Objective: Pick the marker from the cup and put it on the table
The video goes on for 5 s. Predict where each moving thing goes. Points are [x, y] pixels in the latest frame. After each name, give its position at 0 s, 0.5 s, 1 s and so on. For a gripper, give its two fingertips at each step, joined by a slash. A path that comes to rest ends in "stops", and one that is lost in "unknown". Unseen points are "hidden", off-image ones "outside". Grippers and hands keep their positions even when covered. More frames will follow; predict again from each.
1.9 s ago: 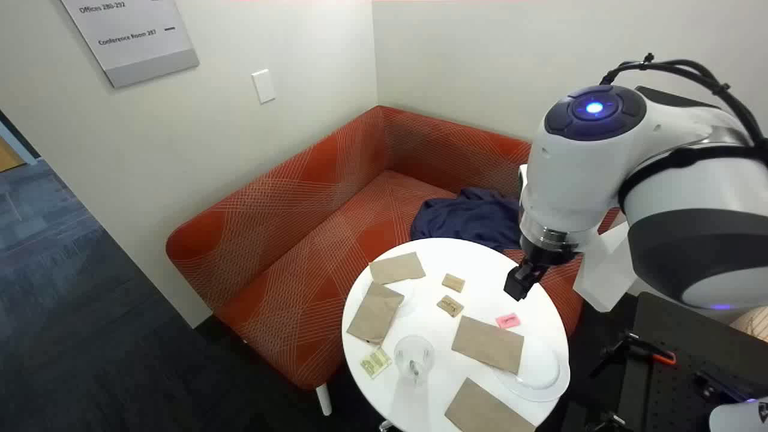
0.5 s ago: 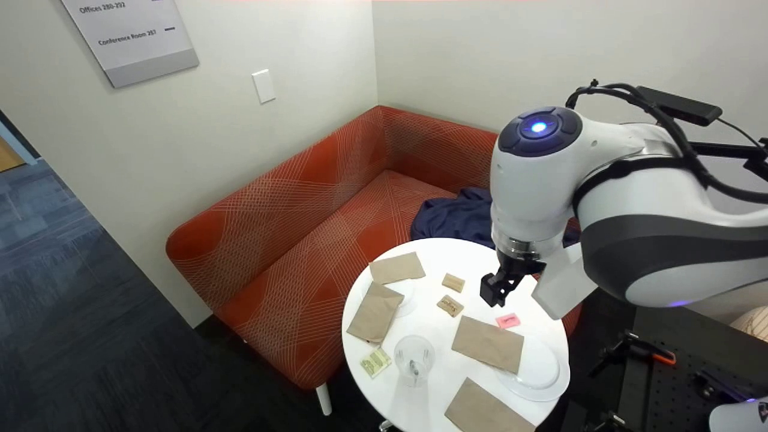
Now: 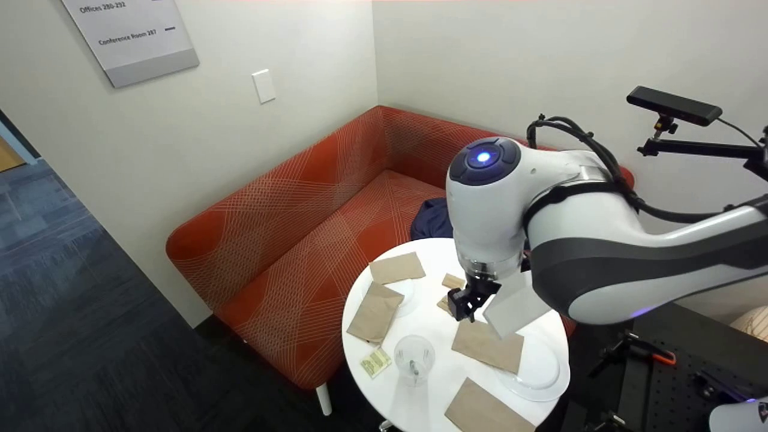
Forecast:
gripper: [510, 292]/[471, 316] [482, 309]/[442, 329] [464, 327]/[424, 341] [442, 336]/[402, 349] [439, 337]/[400, 349] [439, 337]/[401, 350] [434, 345]/[410, 354] [438, 348]/[414, 356] [438, 350]/[417, 357] [438, 355]/[418, 362] [433, 353]/[414, 360]

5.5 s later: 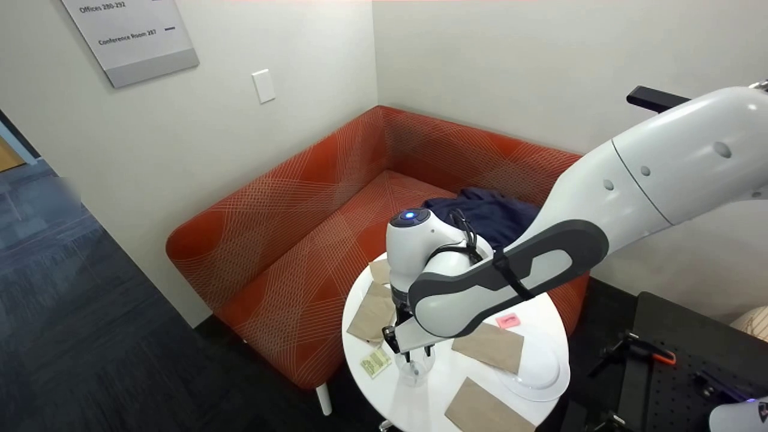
green marker: [414, 371] [414, 371] [414, 371] [414, 371] [415, 372] [415, 371] [416, 364] [423, 346] [428, 330] hidden hidden
gripper: [426, 352]/[408, 357] [423, 357]/[405, 362] [425, 360]/[408, 364] [426, 363]/[410, 367] [420, 368]/[411, 370] [416, 366]/[411, 367] [416, 360]/[410, 361] [421, 352]/[415, 353] [429, 322]/[423, 324] [442, 300]/[437, 303] [451, 287]/[447, 290]

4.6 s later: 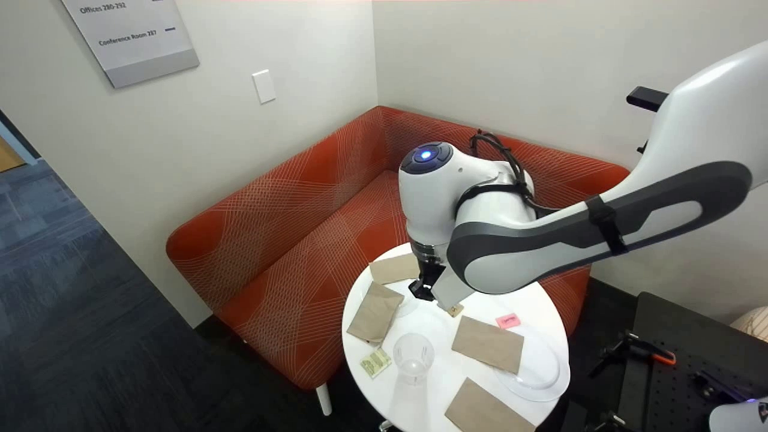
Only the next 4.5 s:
gripper: [445, 297]/[440, 300] [451, 287]/[447, 290] [451, 299]/[447, 302] [454, 313]/[450, 315] [458, 322]/[454, 324] [463, 323]/[452, 331] [463, 310]/[435, 327] [455, 289]/[423, 305] [474, 290]/[437, 306] [484, 292]/[444, 308]

